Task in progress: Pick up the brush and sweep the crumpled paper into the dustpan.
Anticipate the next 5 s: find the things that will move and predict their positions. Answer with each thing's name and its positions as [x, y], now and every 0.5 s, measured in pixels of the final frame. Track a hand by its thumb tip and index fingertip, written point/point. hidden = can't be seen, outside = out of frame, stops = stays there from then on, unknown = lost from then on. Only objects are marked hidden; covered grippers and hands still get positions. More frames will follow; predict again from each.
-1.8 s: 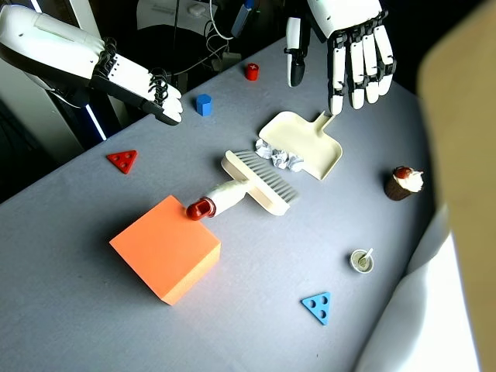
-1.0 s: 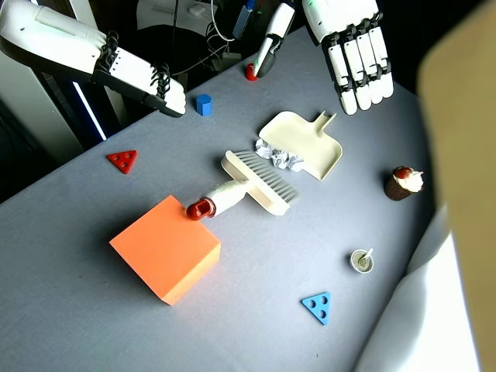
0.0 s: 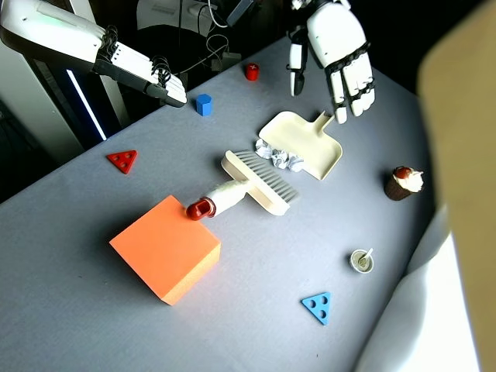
cream dustpan: [302, 144] [302, 144] [302, 144] [302, 144] [302, 144] [297, 140] [294, 137] [297, 139] [302, 143] [307, 146] [315, 149]
crumpled paper ball: [295, 163] [295, 163] [295, 163] [295, 163] [295, 163] [298, 167] [301, 172] [301, 174] [300, 177] [299, 180] [298, 181]
left robot hand: [109, 74]/[182, 104] [109, 74]/[181, 103] [110, 75]/[180, 102] [113, 79]/[182, 108] [117, 84]/[185, 114] [129, 88]/[193, 113] [152, 106]/[212, 114] [172, 134]/[231, 134] [188, 160]/[247, 162] [204, 187]/[263, 190] [217, 199]/[281, 208]
right robot hand: [295, 95]/[342, 122] [301, 101]/[341, 123] [295, 107]/[335, 129] [297, 111]/[334, 132] [299, 115]/[334, 136] [303, 116]/[325, 130] [306, 114]/[322, 125] [311, 115]/[326, 127] [316, 119]/[332, 131] [322, 123]/[337, 134] [330, 124]/[346, 135]

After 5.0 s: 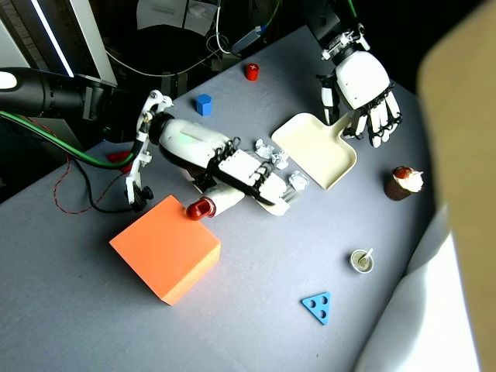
cream brush with red handle tip: [248, 186] [248, 186] [245, 184] [240, 178] [239, 169] [260, 160] [277, 155] [273, 157] [276, 154] [282, 150] [279, 151]
cream dustpan: [315, 149] [311, 154] stops
crumpled paper ball: [298, 181] [298, 181] [297, 181] [296, 180] [296, 179] hidden hidden [298, 181] [304, 170] [324, 157] [328, 158]
orange foam cube: [166, 250] [166, 250] [164, 250] [166, 254] [171, 257] [176, 259] stops
left robot hand: [217, 199]/[281, 208] [227, 211]/[281, 225] [229, 211]/[246, 229] [229, 209]/[228, 210] [236, 207]/[219, 192] [259, 205]/[245, 180] [273, 201]/[269, 173] [263, 195]/[263, 171] [273, 190]/[269, 167] [283, 183]/[274, 163] [282, 188]/[270, 166]
right robot hand: [330, 124]/[346, 135] [325, 129]/[340, 140] [323, 129]/[339, 139] stops

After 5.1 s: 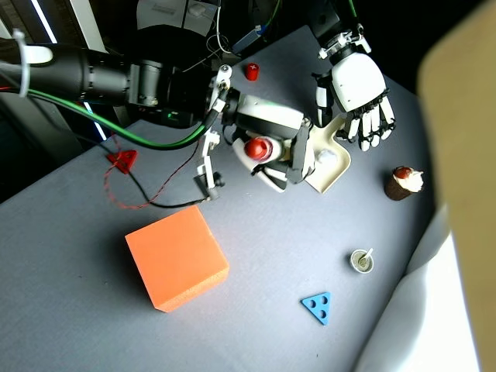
cream brush with red handle tip: [278, 151] [278, 150] [289, 144] [288, 139] [262, 143] [223, 151] [214, 161] [198, 177] [191, 194] stops
crumpled paper ball: [327, 159] [313, 160] [321, 161] [322, 161] [324, 162] [325, 164] [322, 170] stops
orange foam cube: [177, 258] [177, 258] [177, 258] [177, 258] [177, 258] [177, 258] [177, 258] [169, 262] stops
left robot hand: [281, 190]/[269, 167] [283, 187]/[274, 166] [291, 174]/[280, 157] [295, 173]/[279, 152] [269, 181]/[250, 159] [227, 193]/[203, 168] [215, 205]/[192, 178] [181, 212]/[196, 212] [166, 182]/[248, 190] [148, 153]/[241, 159] [132, 143]/[206, 164]
right robot hand: [322, 126]/[339, 136] [322, 126]/[339, 136] [323, 126]/[339, 136] [323, 126]/[339, 136] [323, 126]/[339, 136] [323, 126]/[339, 136] [316, 128]/[356, 157] [314, 126]/[364, 157] [321, 121]/[378, 153] [315, 111]/[374, 144] [319, 102]/[382, 133]

